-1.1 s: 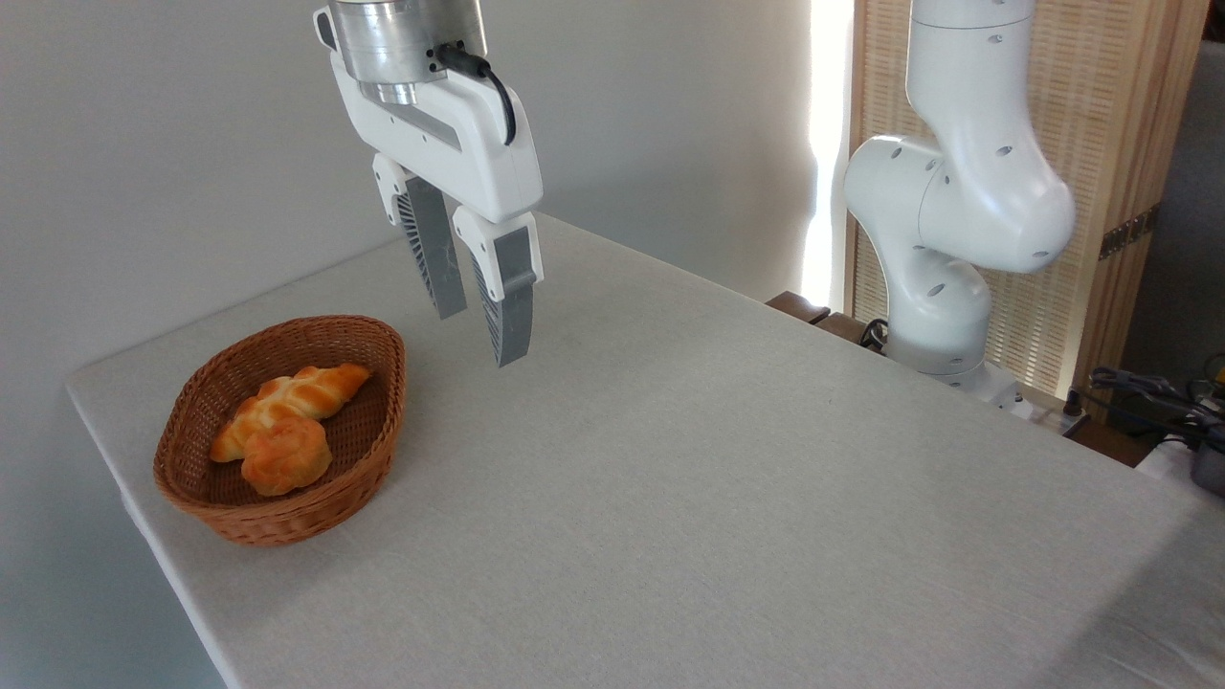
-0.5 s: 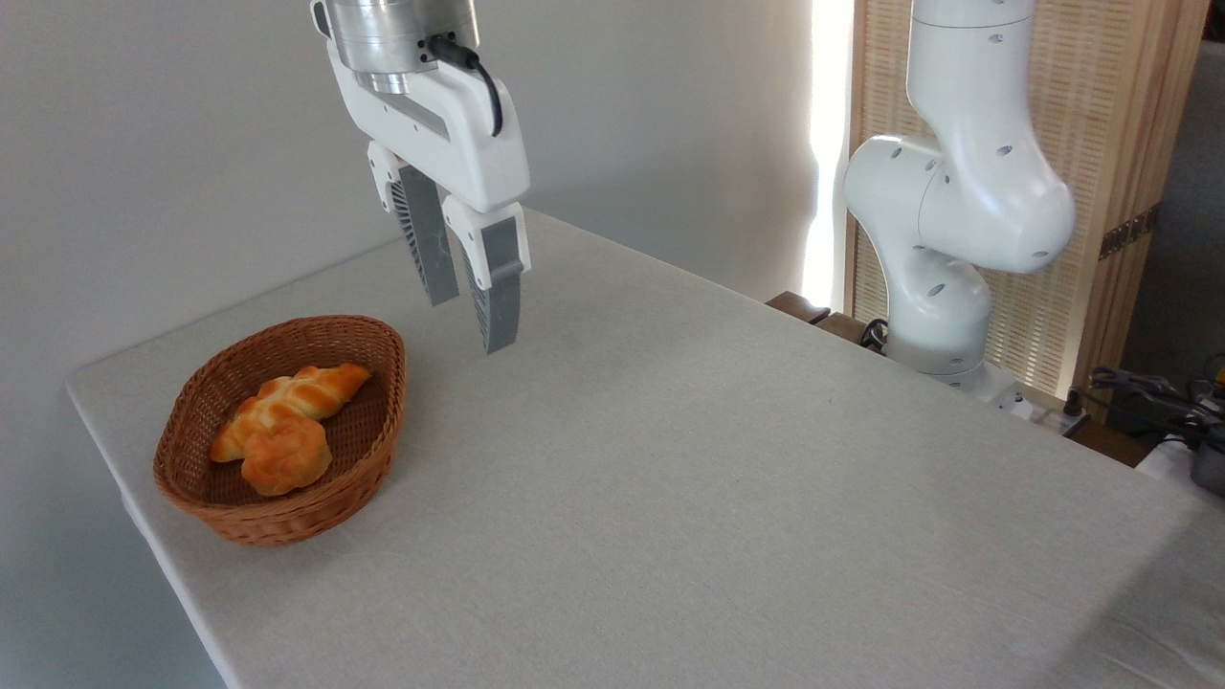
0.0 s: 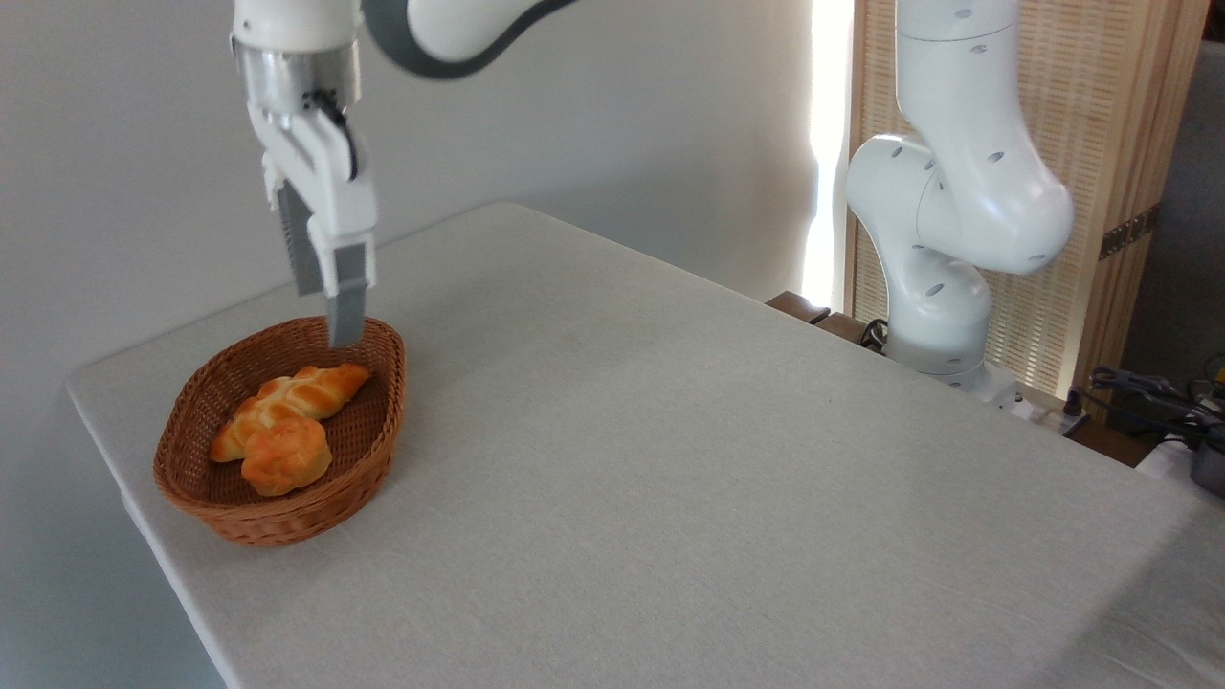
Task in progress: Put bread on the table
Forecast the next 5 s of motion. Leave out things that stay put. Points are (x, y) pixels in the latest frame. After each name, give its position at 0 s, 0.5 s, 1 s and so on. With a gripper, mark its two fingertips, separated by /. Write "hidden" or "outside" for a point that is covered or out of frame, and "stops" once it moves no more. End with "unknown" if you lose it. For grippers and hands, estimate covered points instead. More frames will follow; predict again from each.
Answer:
round knotted bread roll: (285, 455) (285, 455) (283, 458) (279, 463) (276, 467) (274, 431) (290, 410) (375, 456) (426, 548) (456, 595) (475, 599)
robot gripper: (312, 293)/(346, 344) (306, 375)/(315, 431) (301, 415)/(299, 464) (295, 428)/(293, 462) (289, 440)/(287, 459) (279, 403)/(285, 419) (290, 378)/(301, 391) (373, 420)/(381, 436) (422, 514)/(426, 532) (418, 531)/(426, 580) (416, 385)/(456, 443)

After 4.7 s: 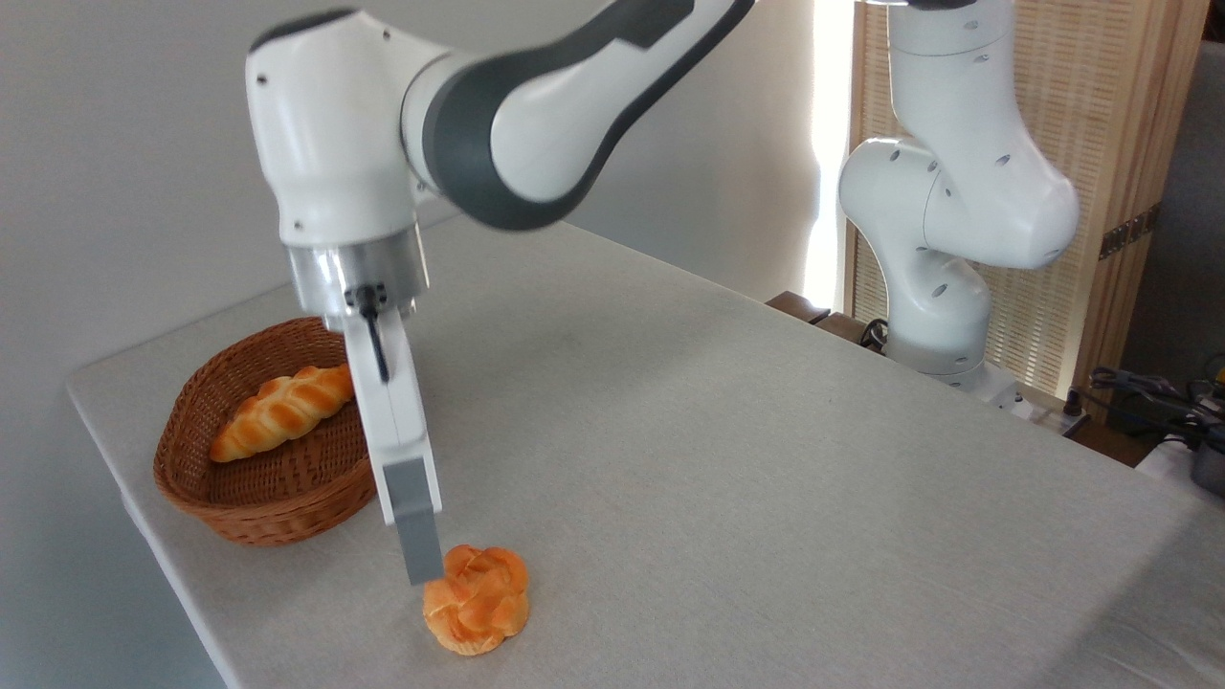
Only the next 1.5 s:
robot gripper: (413, 513)/(425, 582) (417, 300)/(477, 350) (430, 306)/(492, 353) (443, 311)/(508, 355)

